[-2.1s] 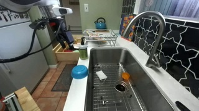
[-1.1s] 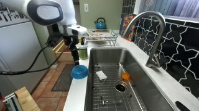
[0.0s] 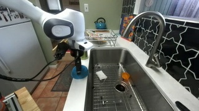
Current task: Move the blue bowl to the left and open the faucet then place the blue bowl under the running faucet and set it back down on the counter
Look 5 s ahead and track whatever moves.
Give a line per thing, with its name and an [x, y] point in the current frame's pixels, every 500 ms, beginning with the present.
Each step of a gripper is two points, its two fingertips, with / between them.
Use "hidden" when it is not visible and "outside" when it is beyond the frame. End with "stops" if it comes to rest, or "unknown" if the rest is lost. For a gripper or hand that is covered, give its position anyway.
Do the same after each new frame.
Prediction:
gripper: [79, 74]/[78, 66] [80, 73]/[79, 65] [81, 72]/[79, 64] [81, 72]/[79, 64] [78, 70]/[77, 63] [80, 71]/[78, 64] [81, 69]/[80, 62] [82, 64]/[80, 58] [89, 64]/[87, 57] [111, 71]/[108, 62] [121, 67]/[115, 58]

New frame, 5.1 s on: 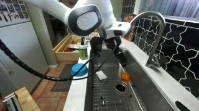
gripper: [124, 66]/[118, 58] [152, 70]/[138, 64] [168, 67]/[152, 62] [169, 62]/[154, 57] [164, 61]/[151, 55] [167, 62]/[154, 56] [169, 62]/[155, 56] [170, 63]/[156, 57] [159, 64]/[148, 57] [153, 75]/[141, 67] [139, 76]/[128, 68]

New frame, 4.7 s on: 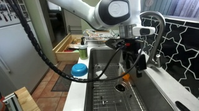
gripper: [140, 77]/[129, 69] [138, 76]/[128, 69] [117, 70]/[106, 65] [98, 66]/[85, 63] [93, 66]/[78, 64] [90, 64]/[75, 63] [81, 65]/[67, 67] [78, 66]/[63, 68] [78, 65]/[65, 67] [80, 63]/[67, 67] [79, 65]/[67, 68]

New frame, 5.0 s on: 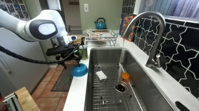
blue bowl: [80, 70] [80, 70] [80, 70] [80, 70] [80, 70] [80, 70] [80, 70] [81, 70] [82, 68] [85, 65] [88, 62]
gripper: [79, 65]/[67, 68] [81, 65]/[69, 69] [81, 65]/[71, 69] [82, 65]/[71, 69] [82, 62]/[73, 67] [81, 64]/[73, 69] [81, 66]/[74, 71] [81, 65]/[75, 70] [80, 63]/[76, 67] [81, 61]/[77, 66] [86, 56]/[83, 61]

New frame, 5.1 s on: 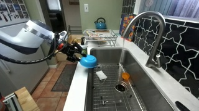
blue bowl: [88, 61] [97, 60] [108, 58] [113, 57] [116, 55] [117, 55] [117, 54] [117, 55] [115, 59] [110, 66] [109, 69]
gripper: [86, 56]/[83, 61] [90, 53]/[87, 59] [105, 52]/[102, 58] [112, 51]/[109, 56] [114, 50]/[111, 56] [113, 50]/[111, 55] [114, 50]/[112, 55] [114, 50]/[111, 56] [113, 52]/[110, 57] [109, 60]/[104, 64] [108, 63]/[103, 67]

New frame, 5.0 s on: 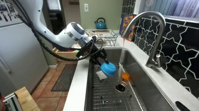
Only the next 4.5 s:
blue bowl: [109, 69] [109, 70] [106, 71] [97, 68] [88, 64] [83, 64] [80, 64] [80, 64] [80, 64] [81, 66]
gripper: [108, 63]/[103, 67] [109, 64]/[104, 68] [106, 65]/[101, 69] [98, 62]/[92, 66] [87, 58]/[82, 62] [80, 59]/[75, 63] [78, 58]/[74, 63] [78, 58]/[74, 63] [79, 59]/[74, 63] [79, 59]/[73, 66]

